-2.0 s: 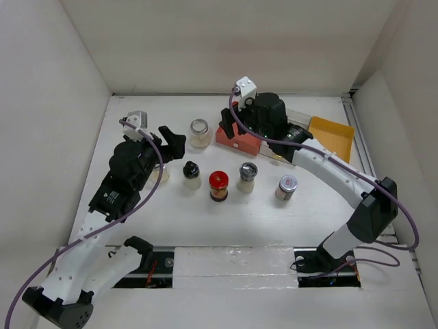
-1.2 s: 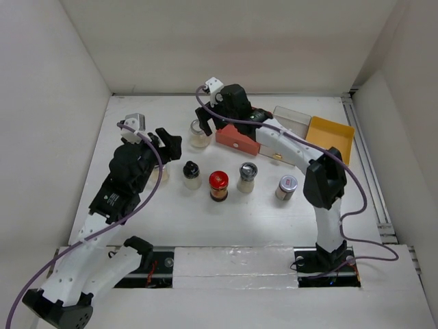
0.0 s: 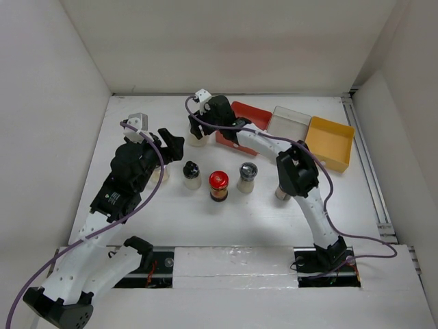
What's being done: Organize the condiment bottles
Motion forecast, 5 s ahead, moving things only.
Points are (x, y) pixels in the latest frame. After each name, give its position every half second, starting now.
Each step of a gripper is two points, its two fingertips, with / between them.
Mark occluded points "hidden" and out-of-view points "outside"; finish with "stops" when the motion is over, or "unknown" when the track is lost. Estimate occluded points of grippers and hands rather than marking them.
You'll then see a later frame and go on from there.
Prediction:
clear glass jar: (199, 133) (224, 95) (241, 110) stops
robot's left gripper: (161, 140)/(181, 138) (161, 140)/(181, 138) (161, 140)/(181, 137) (161, 140)/(181, 138) (161, 140)/(182, 138) (140, 142)/(161, 135) (134, 143)/(155, 134) (132, 144)/(153, 134) (115, 149)/(134, 136) (120, 147)/(139, 136) (117, 148)/(135, 137)
robot's right gripper: (191, 131)/(204, 122) (222, 91)/(237, 85) (238, 105)/(253, 101) (233, 106)/(248, 101) (232, 106)/(250, 99) (201, 110)/(207, 104) (188, 167)/(200, 148) (180, 175)/(190, 156) (151, 168)/(160, 149) (149, 171)/(156, 157) (151, 160)/(158, 145)

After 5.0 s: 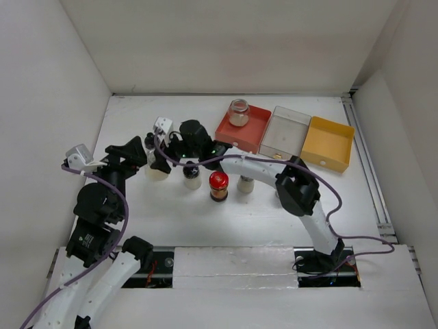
clear glass jar: (157, 167) (217, 105) (246, 123) (252, 127) (252, 127) (252, 127) (252, 127) (252, 127) hidden (252, 127) (252, 127)
black-capped bottle of white powder: (192, 175) (192, 175) (192, 175) (192, 175) (192, 175) (192, 175) (192, 175) (193, 172) (215, 140) (279, 120) (287, 120)
robot's left gripper: (117, 148)/(136, 136) (123, 147)/(143, 136) (128, 146)/(148, 135) stops
robot's right gripper: (151, 165)/(159, 150) (222, 104)/(235, 95) (243, 115)/(257, 110) (246, 122)/(261, 117) (246, 120)/(264, 113) (204, 160)/(218, 143) (187, 179)/(199, 160) (184, 175)/(192, 164) (212, 132)/(223, 122) (279, 106)/(294, 105) (281, 110)/(295, 109)

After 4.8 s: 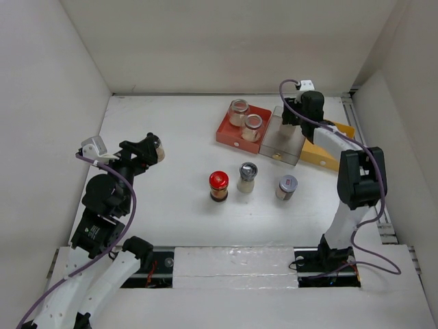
black-capped bottle of brown spice: (155, 147) (155, 147) (155, 147) (155, 147) (155, 147) (155, 146) (164, 131) (228, 106) (294, 113) (300, 117) (297, 122)
robot's left gripper: (130, 145)/(151, 136) (130, 145)/(151, 136) (130, 145)/(151, 136) (120, 148)/(141, 137) (124, 147)/(146, 136) (127, 147)/(150, 136) (129, 146)/(152, 136) (129, 146)/(152, 136) (132, 145)/(155, 136) stops
robot's right gripper: (283, 114)/(297, 113) (277, 111)/(293, 109) (256, 93)/(262, 91) (160, 150)/(171, 133) (153, 149)/(164, 133) (149, 152)/(157, 142) (155, 139)/(165, 127) (233, 103)/(248, 94) (285, 112)/(302, 109) (294, 116)/(309, 117) (291, 114)/(307, 116)

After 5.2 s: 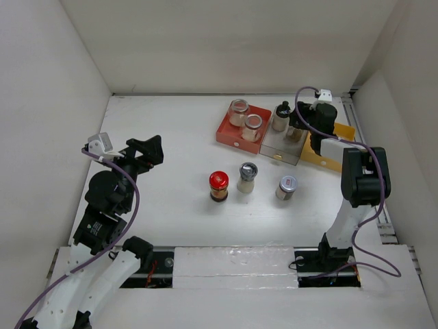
shaker with shiny dark lid: (247, 177) (247, 177) (247, 177) (257, 165) (278, 138) stops
red-lidded sauce jar: (218, 186) (218, 186) (218, 186) (218, 186) (218, 186) (218, 186) (218, 186) (218, 186) (224, 174) (282, 147) (329, 124)
robot's left gripper: (135, 144)/(158, 135) (135, 144)/(158, 135) (136, 144)/(160, 135) (137, 144)/(161, 135) (138, 144)/(162, 136) (139, 144)/(163, 136) (139, 144)/(164, 136) (140, 144)/(164, 135) (141, 144)/(165, 136) (145, 144)/(169, 137) (146, 144)/(170, 138)
robot's right gripper: (291, 114)/(308, 116) (265, 120)/(286, 116) (238, 173)/(256, 161) (245, 171)/(258, 162) (274, 130)/(290, 128) (268, 133)/(289, 131) (229, 159)/(247, 143) (212, 195)/(223, 176) (216, 176)/(227, 162) (317, 89)/(339, 91) (324, 114)/(341, 118)

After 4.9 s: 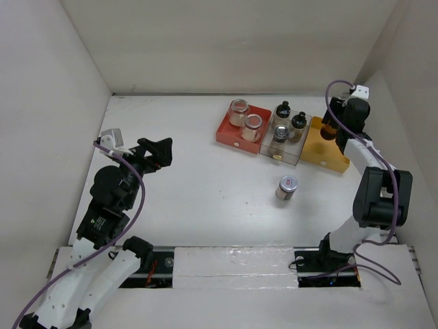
red-lidded sauce jar: (331, 124) (323, 125) stops
silver-lidded spice jar: (286, 187) (286, 187) (286, 187) (286, 187) (286, 187) (292, 182) (318, 157) (340, 133) stops
robot's right gripper: (327, 112)/(344, 117) (318, 113)/(334, 117) (319, 103)/(339, 107) (291, 134)/(307, 134) (274, 186)/(296, 182) (280, 182)/(297, 180) (330, 130)/(348, 134) (338, 126)/(354, 131) (336, 124)/(354, 132) (337, 97)/(361, 105) (235, 173)/(251, 160)

